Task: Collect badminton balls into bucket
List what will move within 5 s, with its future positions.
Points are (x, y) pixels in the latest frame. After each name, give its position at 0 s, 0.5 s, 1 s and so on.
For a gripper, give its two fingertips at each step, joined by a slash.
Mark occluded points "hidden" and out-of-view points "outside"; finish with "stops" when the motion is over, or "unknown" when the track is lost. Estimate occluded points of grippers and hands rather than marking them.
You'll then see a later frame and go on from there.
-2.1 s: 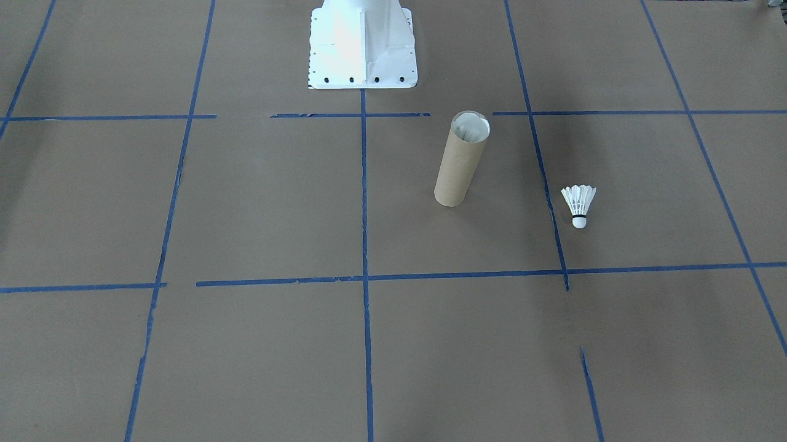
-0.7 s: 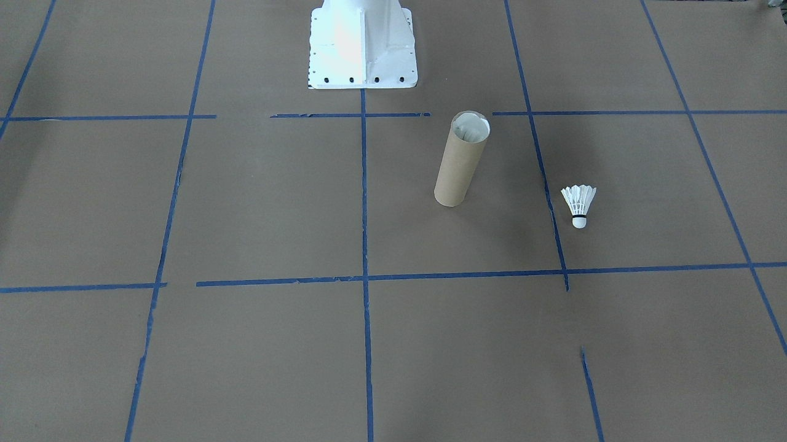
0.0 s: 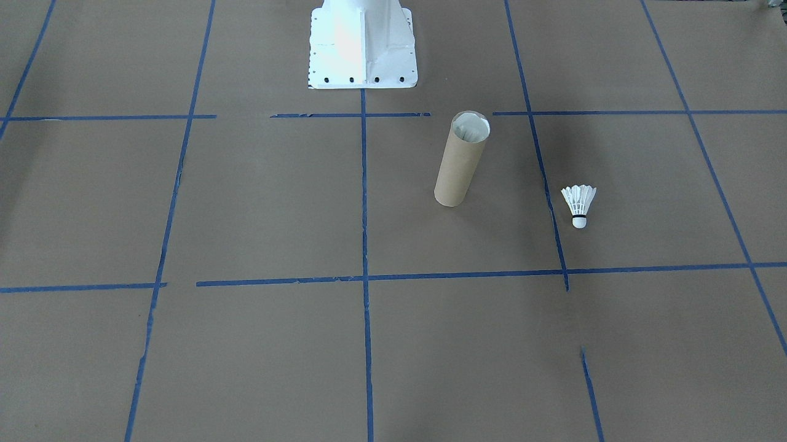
black robot gripper: outside outside outside (622, 152)/(617, 147) (599, 175)/(593, 159) (595, 192)/(588, 174) (592, 207)/(585, 188) (584, 215)/(580, 197) (584, 210)/(583, 204) (586, 205)/(584, 199) (586, 194)/(584, 188)

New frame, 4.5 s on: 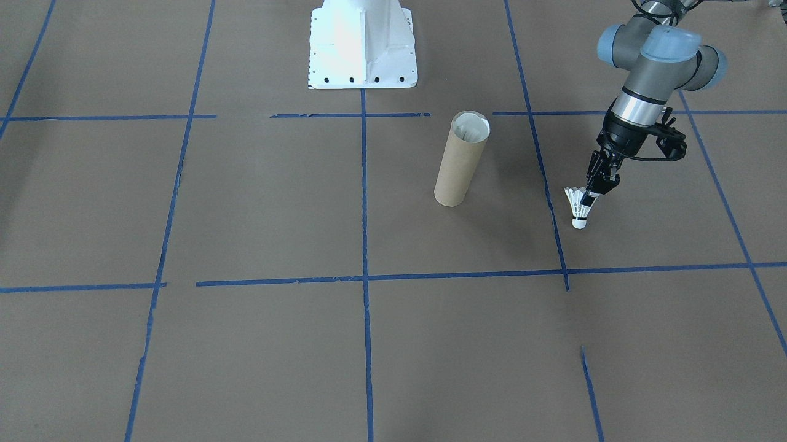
white badminton shuttlecock: (580, 204) (582, 192) (584, 179) (579, 159) (571, 136) (541, 95) (516, 103) (491, 112) (478, 118) (473, 122) (471, 124)
black robot gripper: (587, 205)/(584, 199) (586, 193)/(584, 187) (585, 180)/(584, 174) (574, 160)/(576, 154) (560, 137)/(565, 130) (528, 97)/(535, 90) (503, 104)/(511, 97) (479, 111)/(487, 105) (466, 119)/(477, 112) (462, 127)/(477, 118) outside

